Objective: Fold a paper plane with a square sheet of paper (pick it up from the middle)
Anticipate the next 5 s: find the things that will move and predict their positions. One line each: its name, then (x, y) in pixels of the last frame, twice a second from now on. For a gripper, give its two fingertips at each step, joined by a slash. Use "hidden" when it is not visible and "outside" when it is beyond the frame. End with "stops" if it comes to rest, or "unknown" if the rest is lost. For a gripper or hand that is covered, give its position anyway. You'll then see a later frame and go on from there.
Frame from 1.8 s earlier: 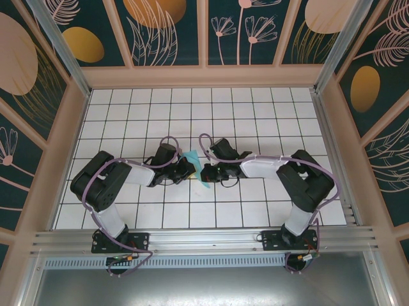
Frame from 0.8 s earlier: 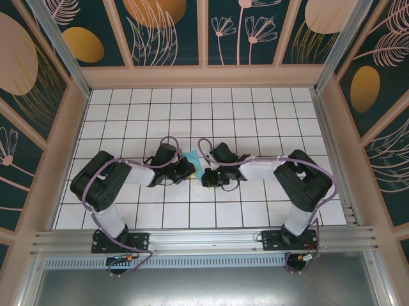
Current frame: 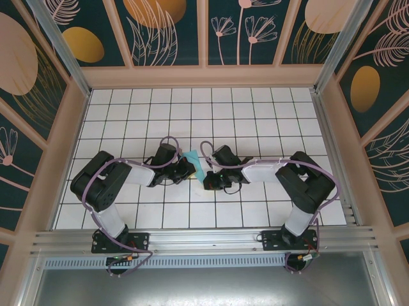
robot's left gripper: (195, 171)/(195, 171) (195, 171)/(195, 171) (195, 171)/(195, 171) (195, 171)/(195, 171) (195, 171)/(195, 171) (193, 161)/(195, 160) (191, 161)/(194, 160) (190, 163)/(192, 162) (188, 160)/(190, 160) (174, 150)/(177, 149) (170, 147)/(176, 143)
robot's right gripper: (205, 188)/(205, 188) (202, 183)/(203, 183) (203, 185)/(203, 185) (212, 193)/(212, 193) (202, 180)/(202, 180) (202, 180)/(202, 180) (202, 180)/(202, 180) (203, 180)/(203, 180) (203, 181)/(203, 181) (203, 181)/(203, 181) (201, 174)/(206, 174)

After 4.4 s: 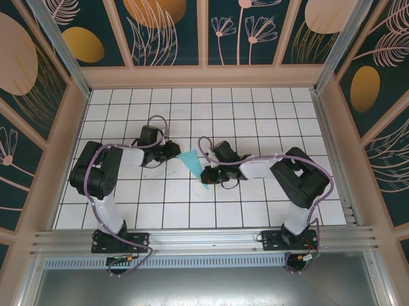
light blue folded paper: (194, 165) (194, 166) (195, 166) (195, 166) (196, 166) (197, 167) (201, 158) (202, 166) (199, 168) stops
robot's left gripper: (178, 152)/(180, 151) (169, 144)/(173, 141) (174, 162)/(187, 154) (185, 164)/(201, 158) (183, 168)/(193, 165) (186, 167)/(187, 166) (198, 150)/(199, 150) (190, 166)/(191, 165) (188, 168)/(189, 168) stops
robot's right gripper: (203, 181)/(203, 181) (202, 178)/(206, 178) (215, 157)/(228, 159) (222, 161)/(237, 165) (222, 164)/(237, 168) (221, 163)/(236, 167) (227, 158)/(242, 163) (215, 161)/(225, 163) (200, 169)/(210, 170) (198, 172)/(208, 172) (198, 177)/(208, 177)

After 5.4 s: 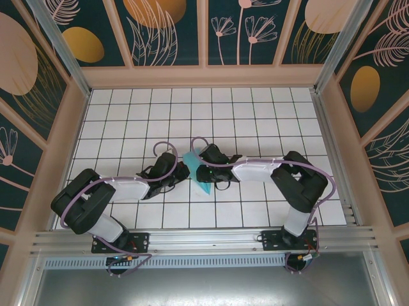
light blue folded paper: (199, 168) (206, 164) (212, 162) (215, 153) (216, 142) (217, 136) stops
robot's left gripper: (187, 170)/(188, 170) (176, 168)/(189, 162) (169, 169)/(187, 160) (167, 169)/(185, 160) (162, 168)/(180, 159) (155, 157)/(173, 147) (118, 135)/(139, 124) (97, 157)/(119, 147) (105, 143)/(128, 137) stops
robot's right gripper: (200, 176)/(207, 176) (207, 171)/(208, 171) (215, 167)/(216, 167) (215, 167)/(216, 167) (218, 141)/(219, 142) (215, 138)/(224, 139) (266, 110)/(285, 120) (294, 141)/(315, 153) (289, 136)/(310, 145) (282, 136)/(303, 142) (281, 135)/(303, 141)

